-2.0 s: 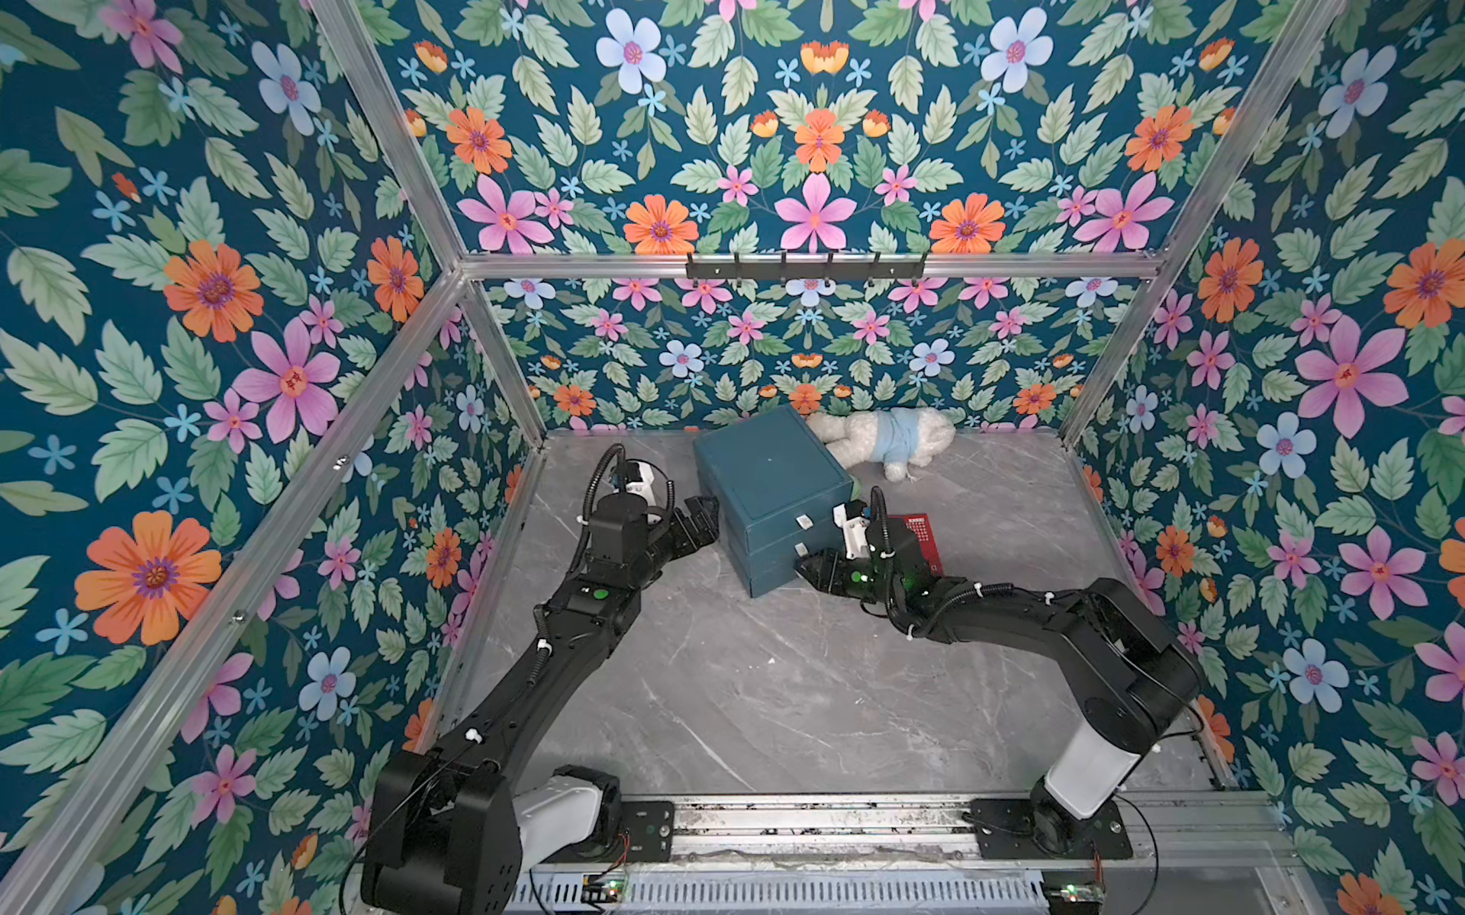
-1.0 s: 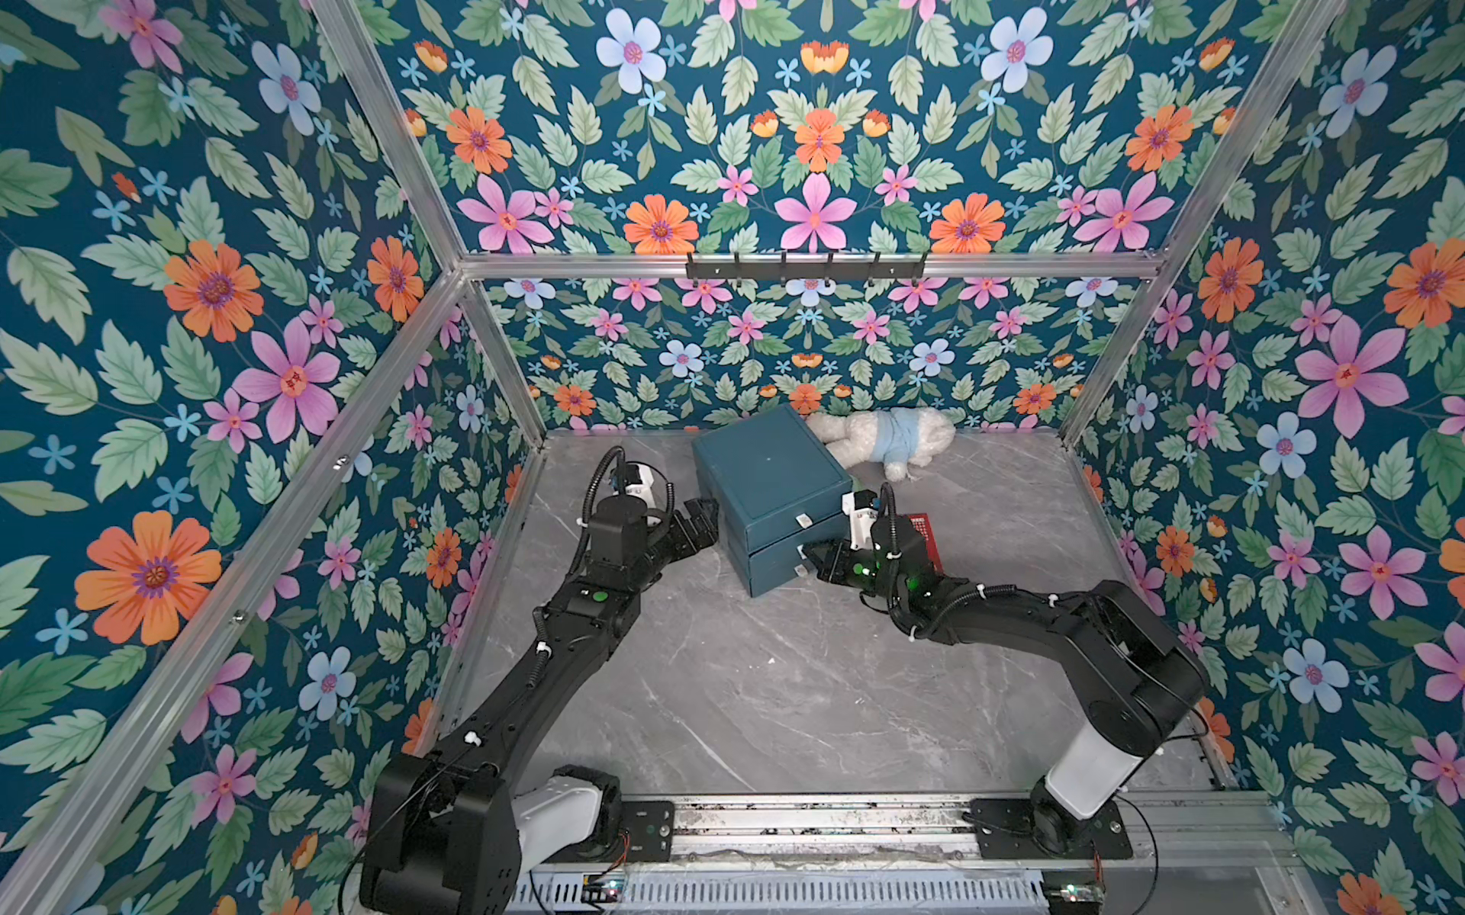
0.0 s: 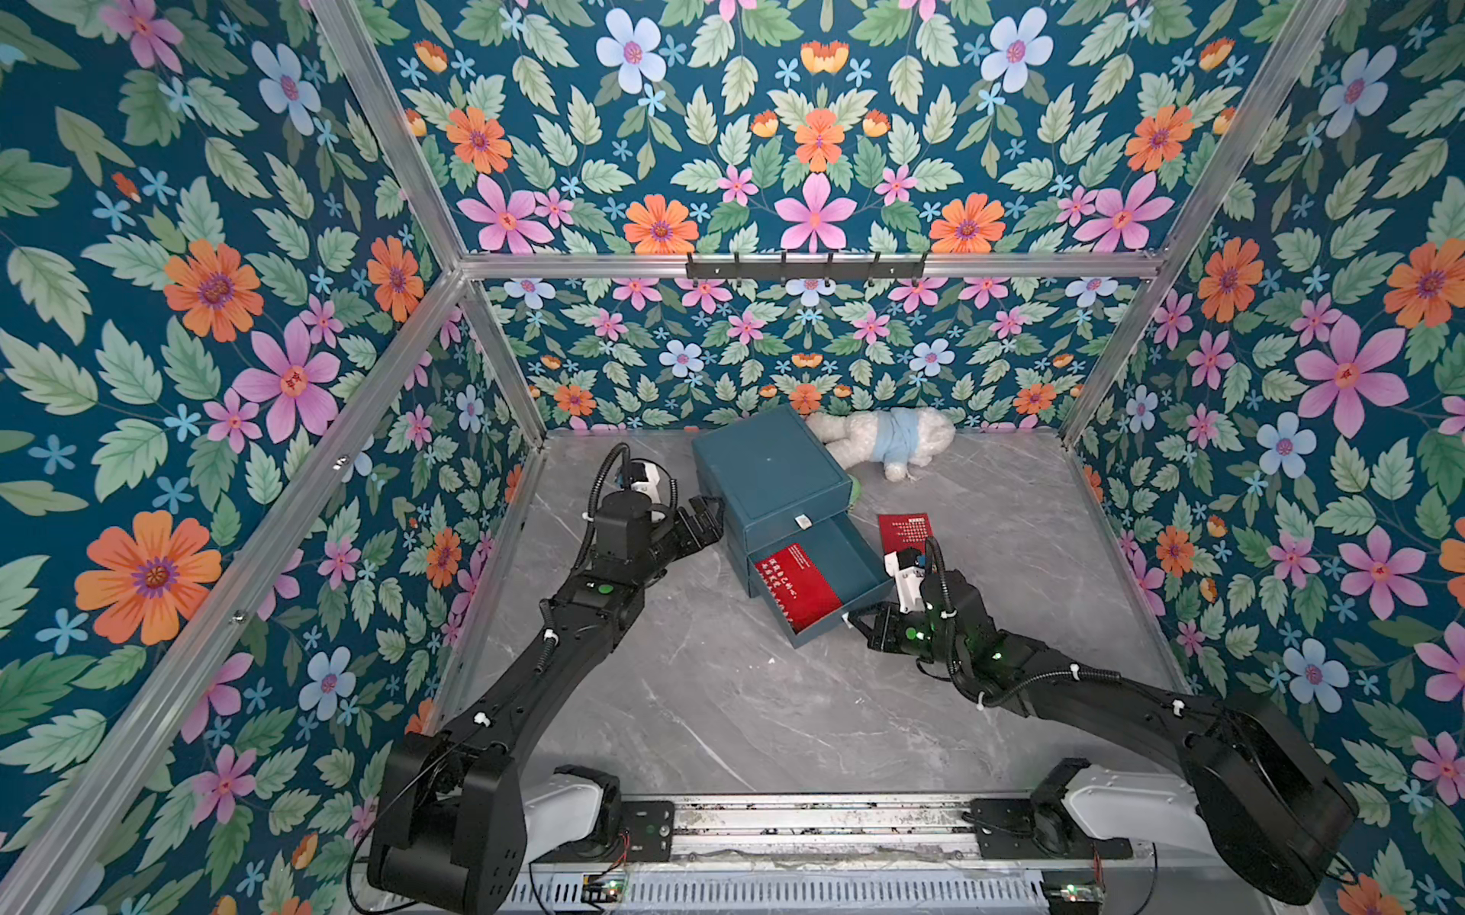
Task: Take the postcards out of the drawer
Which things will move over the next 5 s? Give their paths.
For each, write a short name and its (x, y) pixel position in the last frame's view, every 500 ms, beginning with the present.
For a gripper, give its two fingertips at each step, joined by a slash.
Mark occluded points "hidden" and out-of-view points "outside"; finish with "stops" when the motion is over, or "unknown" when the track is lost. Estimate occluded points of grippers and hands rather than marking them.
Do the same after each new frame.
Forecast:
red postcard with white text: (799, 586) (799, 586) (799, 586) (799, 586) (798, 585) (790, 580) (775, 578) (772, 575) (775, 570) (828, 552) (907, 532)
robot's left gripper: (679, 520)/(723, 501) (679, 539)/(722, 521) (717, 577)/(758, 562) (727, 572)/(766, 558) (727, 571)/(766, 558) (727, 571)/(767, 557) (728, 571)/(768, 557) (730, 570)/(769, 556) (720, 567)/(761, 551) (704, 551)/(749, 536) (703, 548)/(750, 532)
robot's right gripper: (849, 618)/(850, 618) (855, 610)/(874, 611) (828, 563)/(855, 559) (806, 566)/(832, 561) (804, 577)/(832, 570) (790, 575)/(814, 573) (775, 567)/(793, 572) (778, 567)/(786, 570) (788, 561)/(788, 561) (830, 552)/(831, 552) (938, 523)/(938, 523)

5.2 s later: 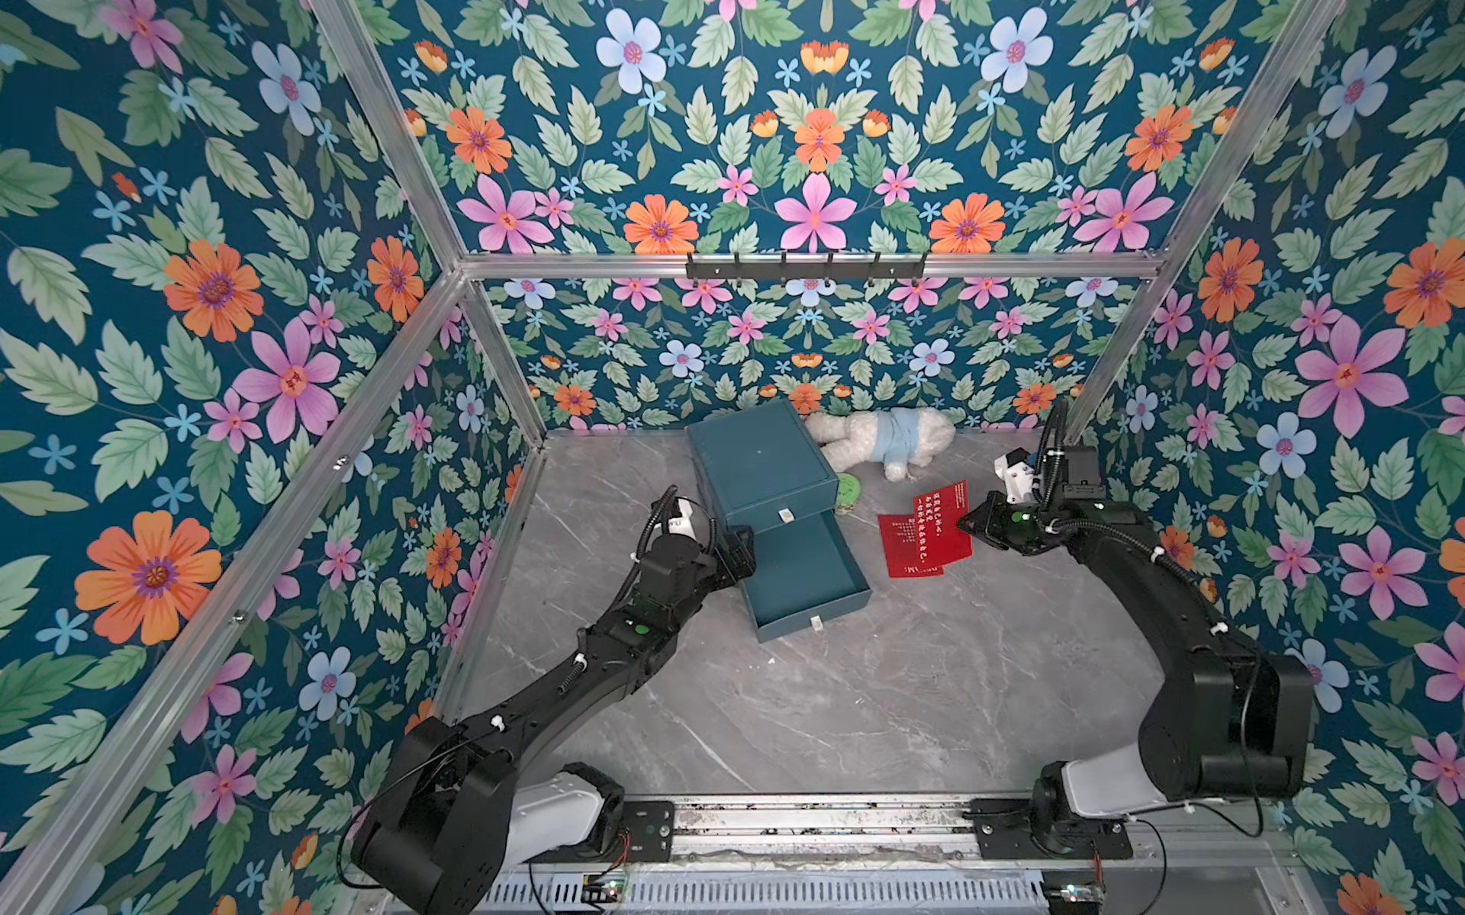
teal middle drawer: (801, 570) (801, 570) (801, 570) (801, 570) (798, 570) (789, 570) (787, 570) (784, 563) (773, 539) (762, 510) (758, 501)
red postcard with white text: (943, 524) (959, 526) (968, 536) stops
robot's left gripper: (704, 547)/(751, 532) (703, 549)/(751, 535) (702, 546)/(750, 532) (699, 539)/(748, 525) (686, 532)/(738, 519) (672, 538)/(723, 522) (666, 534)/(717, 519) (649, 546)/(700, 528) stops
robot's right gripper: (958, 523)/(958, 523) (976, 516)/(976, 516) (987, 530)/(987, 530) (1006, 536)/(1021, 541) (948, 541)/(969, 543) (867, 610)/(891, 608) (803, 632)/(823, 632) (792, 621)/(796, 622) (788, 586)/(789, 586) (771, 555)/(773, 555) (768, 539)/(773, 540)

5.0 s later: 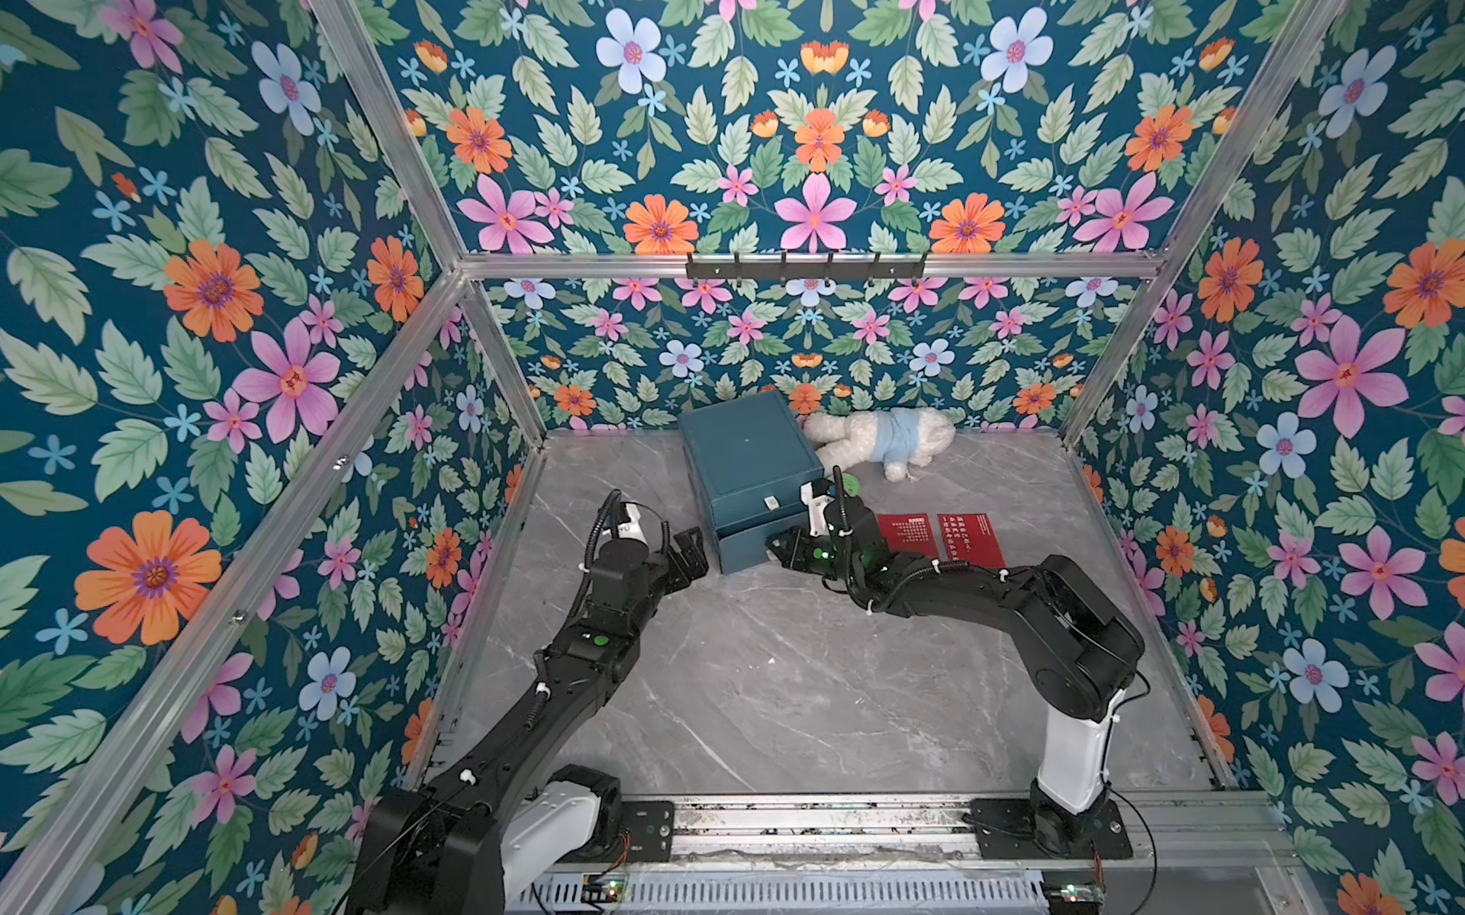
teal bottom drawer: (755, 510) (753, 506) (753, 506) (753, 506) (753, 506) (753, 506) (762, 524) (777, 552) (788, 572) stops
cream postcard with dark text: hidden hidden hidden hidden hidden hidden (762, 540) (771, 556) (780, 573) stops
cream postcard with red emblem: hidden hidden hidden hidden hidden hidden (751, 547) (758, 563) (768, 581) stops
robot's left gripper: (650, 550)/(699, 532) (656, 550)/(704, 532) (657, 553)/(704, 535) (661, 555)/(707, 537) (661, 553)/(708, 535) (661, 552)/(707, 535) (667, 563)/(711, 544) (674, 570)/(716, 551) (676, 571)/(717, 552) (684, 579)/(725, 561) (703, 599)/(740, 585)
robot's right gripper: (768, 539)/(773, 540) (769, 521)/(776, 523) (784, 547)/(795, 550) (773, 553)/(784, 556) (770, 551)/(780, 555) (775, 549)/(777, 550) (784, 562)/(784, 562) (797, 596)/(798, 596) (812, 617)/(813, 617) (808, 597)/(822, 600) (796, 563)/(816, 566)

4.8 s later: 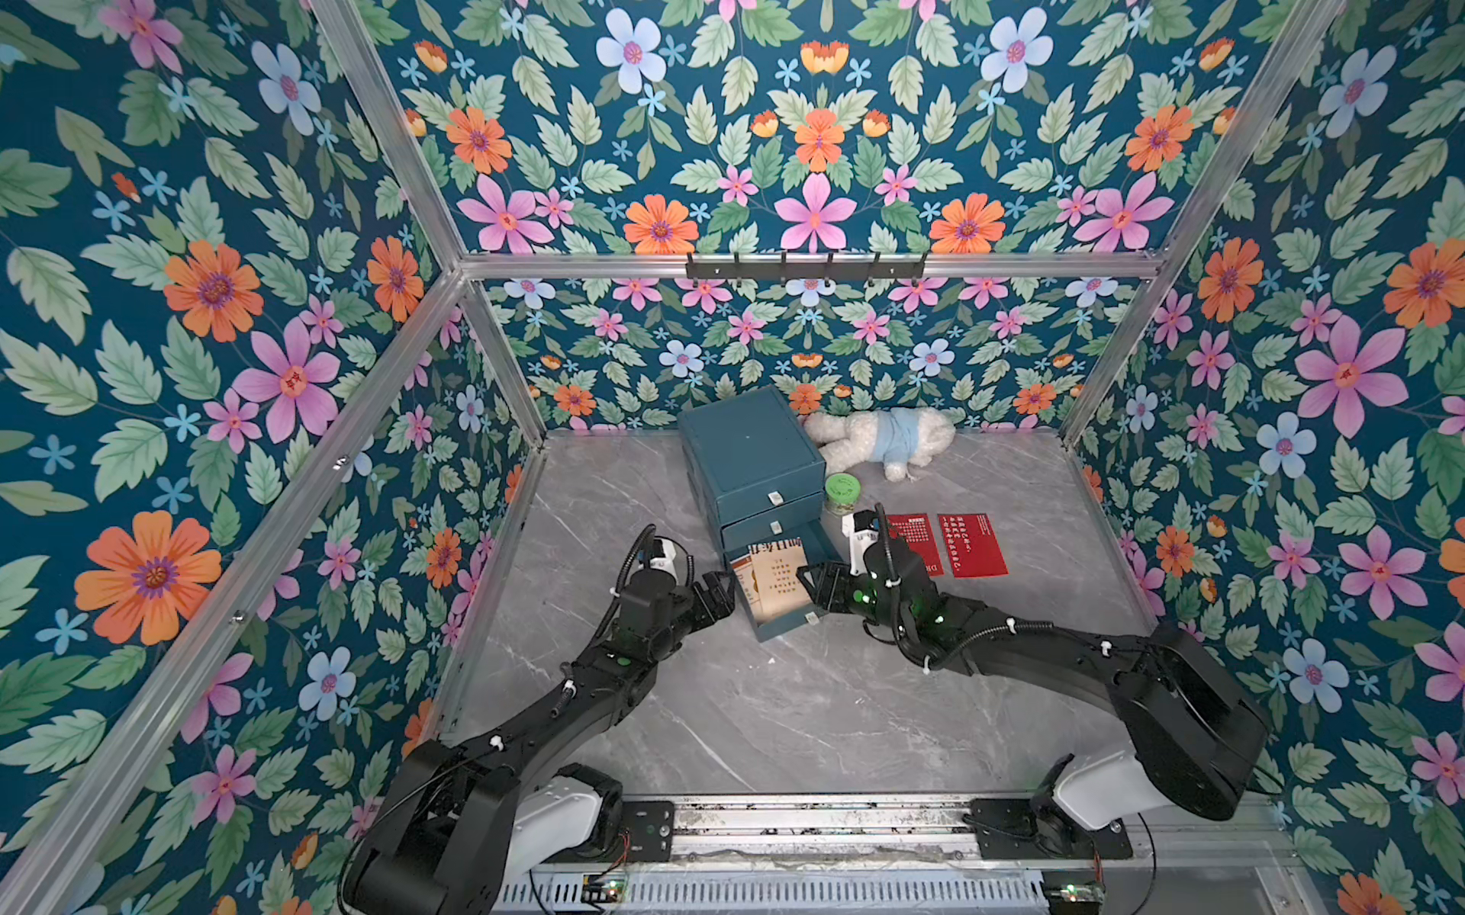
cream postcard with dark text: (783, 576) (783, 576) (783, 576) (776, 578) (769, 577) (770, 578) (775, 575) (804, 583) (858, 604) (893, 644) (906, 658)
robot's right gripper: (799, 572)/(818, 574) (787, 570)/(808, 573) (788, 575)/(814, 575) (781, 574)/(804, 578) (775, 563)/(786, 570) (779, 566)/(780, 566) (789, 557)/(789, 557) (823, 573)/(823, 573) (893, 598)/(893, 598) (918, 647)/(918, 647) (927, 662)/(937, 670)

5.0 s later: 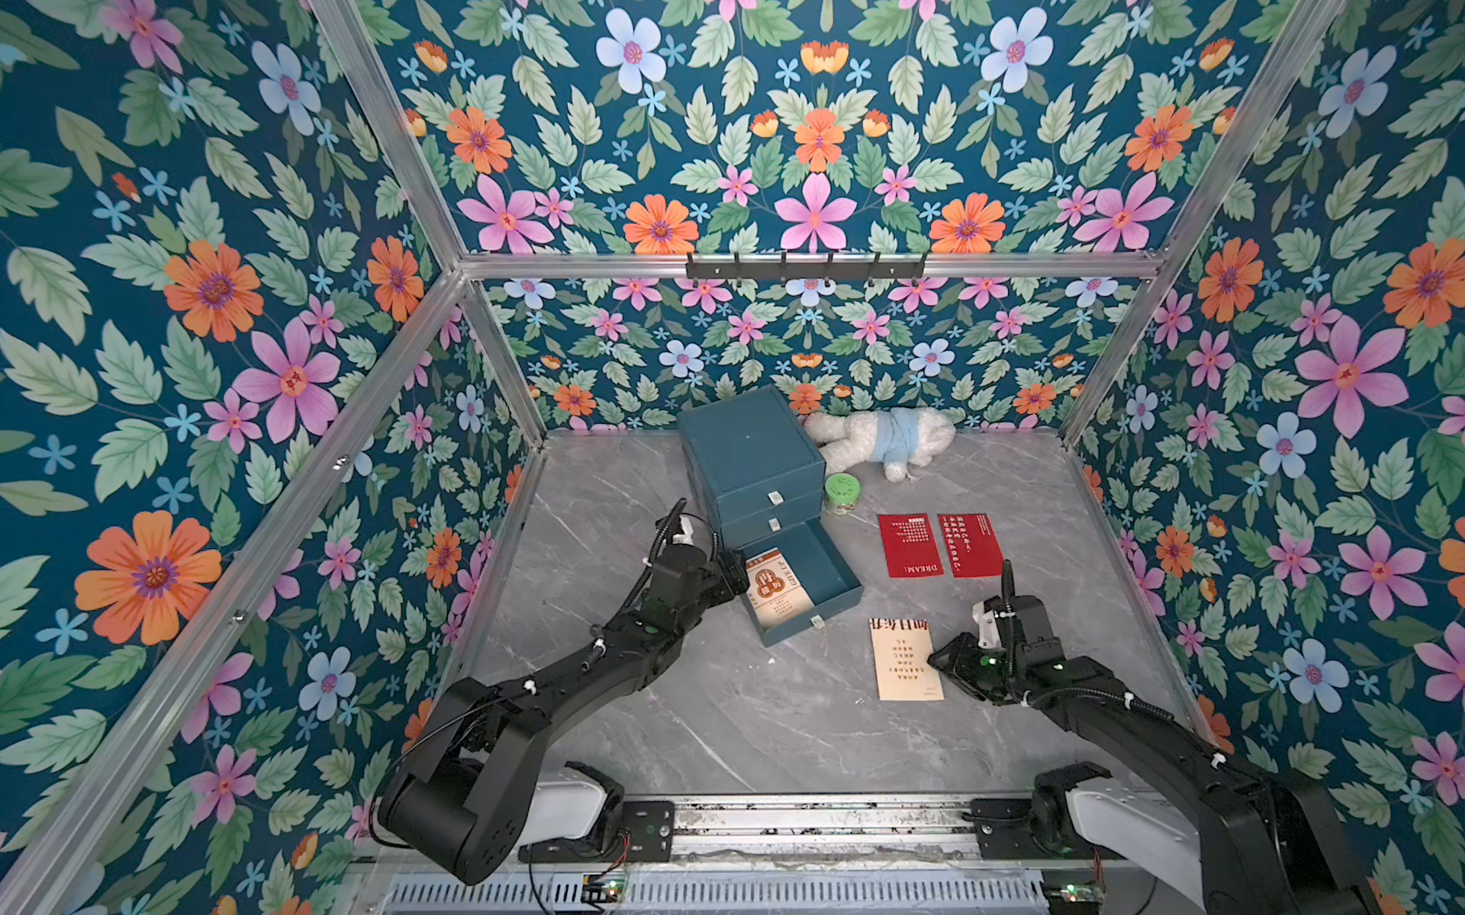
cream postcard with red emblem: (774, 588) (774, 588) (774, 588) (774, 588) (774, 587) (771, 583) (766, 578) (760, 576) (771, 563) (822, 560) (909, 597)
robot's right gripper: (927, 661)/(939, 670) (925, 610)/(941, 620) (843, 552)/(859, 557) (792, 558)/(807, 562) (791, 569)/(807, 572) (777, 576)/(793, 578) (773, 562)/(786, 568) (777, 561)/(778, 562) (787, 547)/(787, 547) (840, 552)/(840, 552) (925, 589)/(925, 589)

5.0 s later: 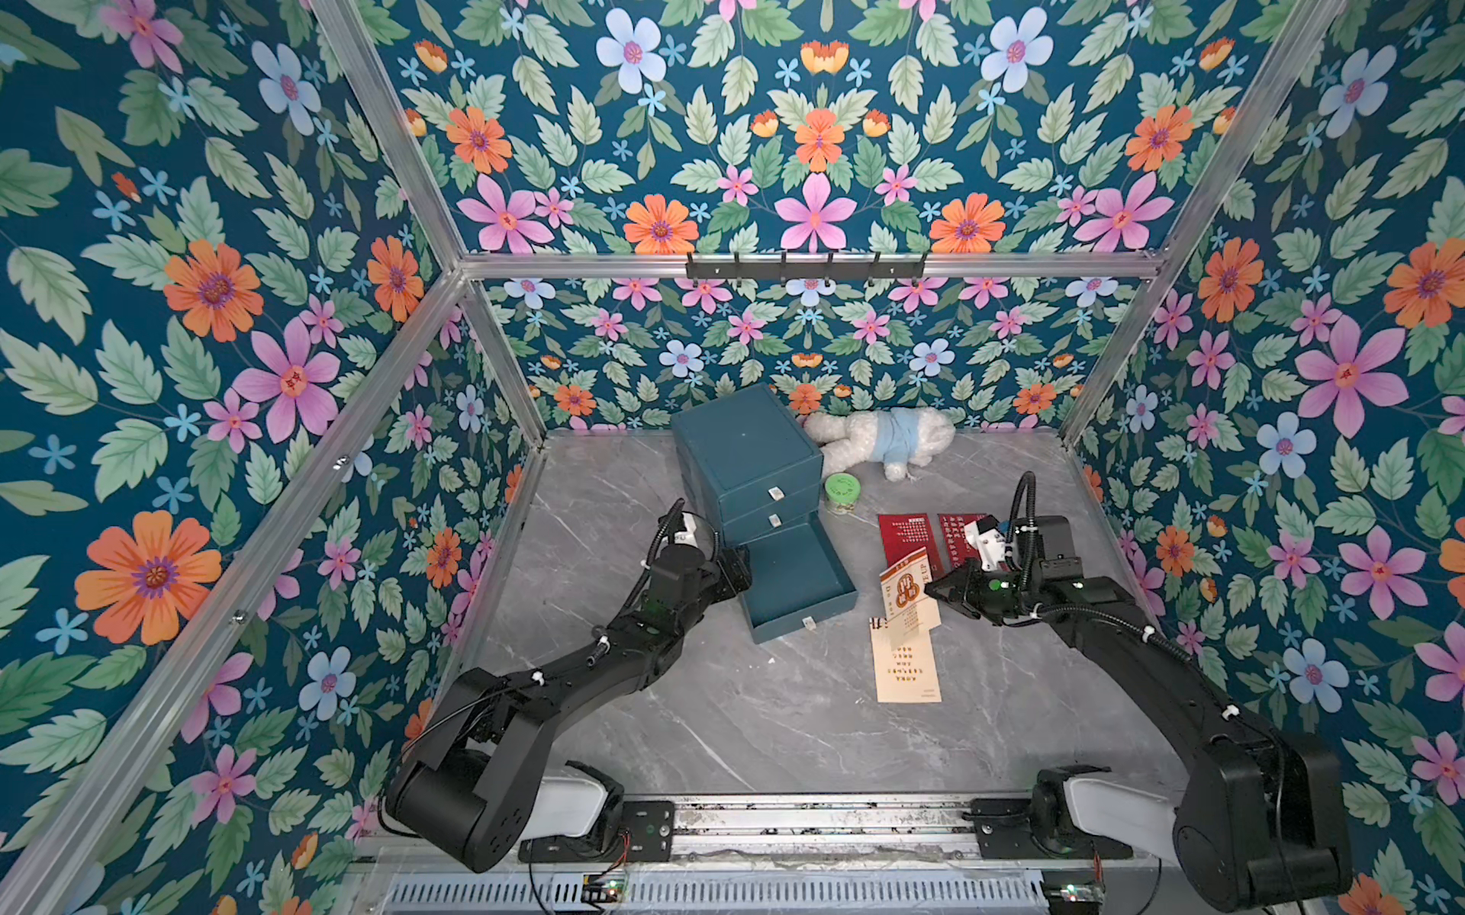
teal bottom drawer: (790, 576) (790, 576) (790, 576) (790, 576) (790, 576) (790, 576) (787, 574) (787, 574) (776, 551) (761, 525) (750, 505)
cream postcard with red emblem: (909, 597) (948, 622) (972, 634) stops
robot's left gripper: (706, 563)/(747, 550) (708, 564)/(748, 551) (708, 564)/(749, 553) (711, 564)/(752, 553) (696, 564)/(740, 552) (665, 584)/(709, 562) (651, 590)/(695, 566) stops
robot's right gripper: (925, 589)/(925, 589) (966, 613)/(966, 613) (999, 628)/(999, 628) (1012, 627)/(1030, 634) (938, 602)/(964, 607) (839, 627)/(862, 629) (798, 615)/(815, 616) (802, 621)/(807, 622) (795, 592)/(796, 592) (781, 562)/(784, 562) (771, 543)/(775, 543)

